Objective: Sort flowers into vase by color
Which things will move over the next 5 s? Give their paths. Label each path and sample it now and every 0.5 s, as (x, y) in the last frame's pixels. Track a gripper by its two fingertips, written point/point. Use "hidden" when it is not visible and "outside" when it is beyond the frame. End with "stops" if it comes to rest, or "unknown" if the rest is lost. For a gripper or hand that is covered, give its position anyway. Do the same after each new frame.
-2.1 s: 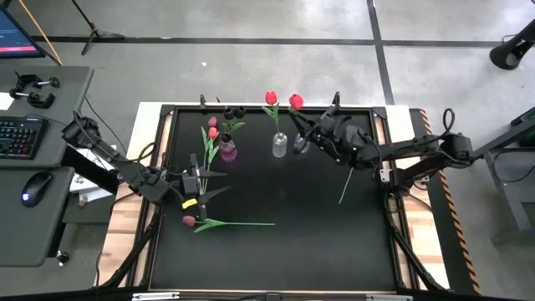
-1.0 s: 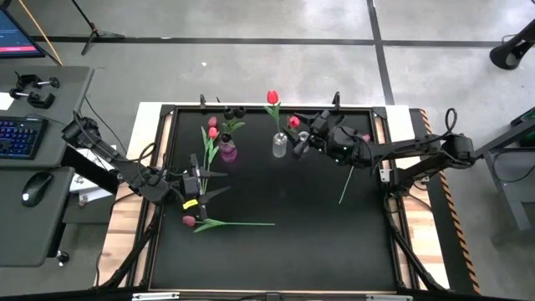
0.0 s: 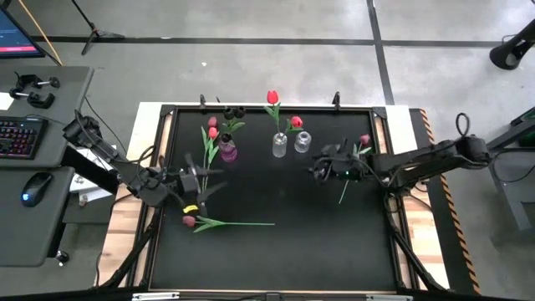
red tulip: (209, 161) (209, 161) (209, 161) (209, 161) (209, 161) (209, 161) (206, 157) (201, 169) (202, 151) (204, 132) (221, 146)
left gripper: (224, 171)/(227, 183) (217, 158)/(229, 171) (214, 161)/(228, 171) (209, 165)/(225, 172) (206, 167)/(222, 174) (206, 169)/(215, 173) (204, 169)/(208, 171) (201, 169)/(204, 171) (200, 155)/(203, 157) (201, 140)/(204, 142) (215, 152)/(217, 154)
right gripper: (304, 170)/(313, 156) (298, 176)/(307, 165) stops

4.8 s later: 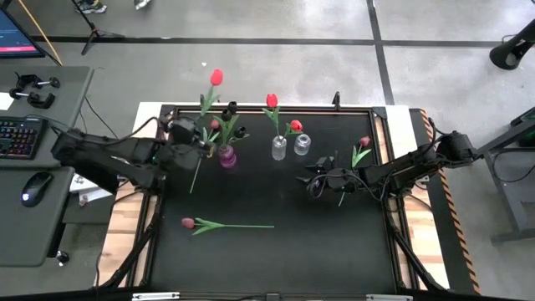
red tulip: (206, 122) (239, 173) (246, 179) (252, 182) (254, 186) (258, 187) (263, 190) (265, 190) (270, 188) (276, 163) (281, 138)
left gripper: (202, 130)/(206, 132) (230, 177)/(231, 180) (240, 182)/(241, 185) (248, 184)/(248, 187) (249, 187)/(249, 189) (253, 189)/(253, 191) (257, 191)/(257, 194) (257, 191)/(257, 193) (253, 185)/(254, 191) (246, 190)/(246, 198) (238, 194)/(238, 205)
right gripper: (296, 178)/(304, 166) (296, 178)/(304, 166) (275, 191)/(281, 174) (255, 203)/(259, 182) (253, 204)/(258, 182) (254, 201)/(257, 183) (253, 197)/(256, 186) (255, 192)/(256, 189) (262, 187)/(263, 184) (270, 164)/(271, 161) (277, 141)/(279, 138)

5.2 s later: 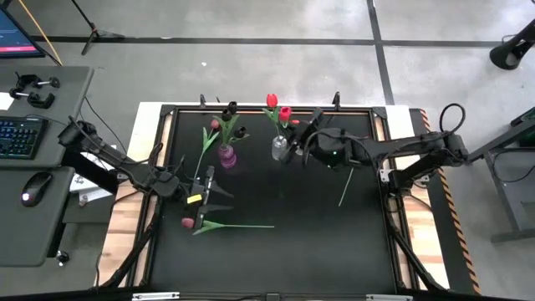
red tulip: (290, 130) hidden hidden (283, 122) stops
red tulip: (273, 116) (270, 118) (267, 119) (263, 121) stops
right gripper: (281, 130)/(283, 127) (278, 127)/(281, 124) (276, 124)/(279, 122) (273, 125)/(279, 119) (273, 133)/(285, 119) (291, 139)/(303, 123) (311, 152)/(323, 139) (330, 167)/(341, 156) (341, 172)/(349, 164) (346, 170)/(349, 167) (344, 163)/(347, 161)

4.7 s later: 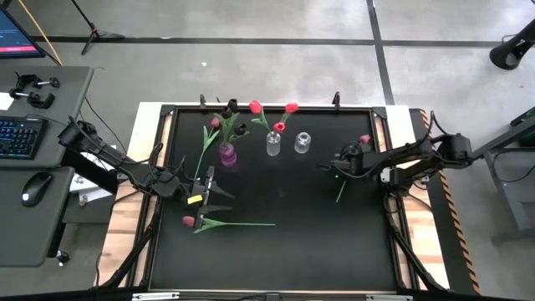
dusky pink tulip: (353, 165) (344, 153) (318, 135) (336, 105) (320, 102) (303, 99) (300, 101) (298, 104) (296, 112) stops
right gripper: (347, 170)/(349, 167) (342, 158)/(345, 156) (318, 140)/(322, 138) (329, 111)/(332, 110) (314, 107)/(318, 105) (300, 103)/(303, 101) (298, 105)/(301, 104) (297, 107)/(301, 105) (300, 114)/(310, 103) (300, 143)/(308, 130) (279, 190)/(281, 175)

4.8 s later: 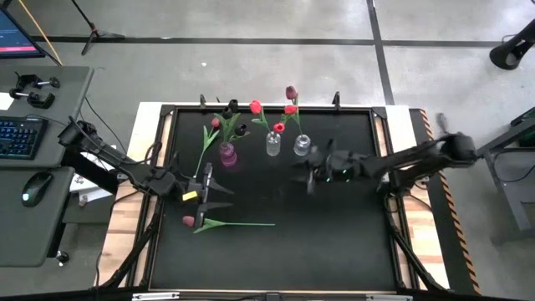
dusky pink tulip: (221, 224) (221, 224) (221, 224) (221, 224) (221, 224) (221, 224) (221, 224) (230, 211) (269, 197) (306, 175) (308, 165)
left gripper: (235, 193)/(234, 204) (235, 189)/(235, 200) (235, 185)/(235, 196) (235, 185)/(235, 196) (235, 185)/(235, 196) (235, 185)/(235, 196) (235, 184)/(235, 195) (232, 185)/(232, 197) (226, 187)/(226, 199) (223, 186)/(224, 198) (233, 184)/(233, 195)
right gripper: (290, 180)/(293, 166) (262, 205)/(263, 190) (239, 226)/(239, 210) (237, 228)/(236, 214) (237, 228)/(236, 218) (236, 225)/(236, 222) (236, 224)/(236, 222) (241, 212)/(242, 210) (275, 201)/(277, 198) (310, 180)/(312, 178) (309, 170)/(311, 168)

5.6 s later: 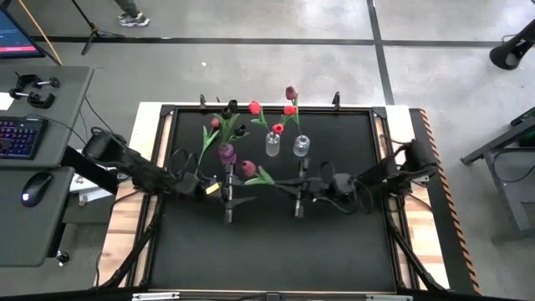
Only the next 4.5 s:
dusky pink tulip: (267, 180) (257, 186) (249, 192) (245, 189) (250, 185) (261, 187) (260, 189) (259, 189) (258, 188) (291, 170)
left gripper: (257, 185)/(257, 197) (258, 184)/(258, 197) (258, 186)/(257, 197) (259, 186)/(259, 193) (264, 185)/(264, 188) (270, 185)/(271, 187) (266, 185)/(267, 189) (262, 184)/(265, 190) (256, 183)/(260, 191) (238, 173)/(244, 183)
right gripper: (273, 185)/(273, 182) (265, 190)/(265, 188) (259, 195)/(259, 193) (258, 196)/(259, 190) (259, 195)/(261, 183) (256, 195)/(259, 182) (255, 193)/(258, 183) (256, 190)/(258, 186) (259, 190)/(259, 187) (293, 173)/(295, 171)

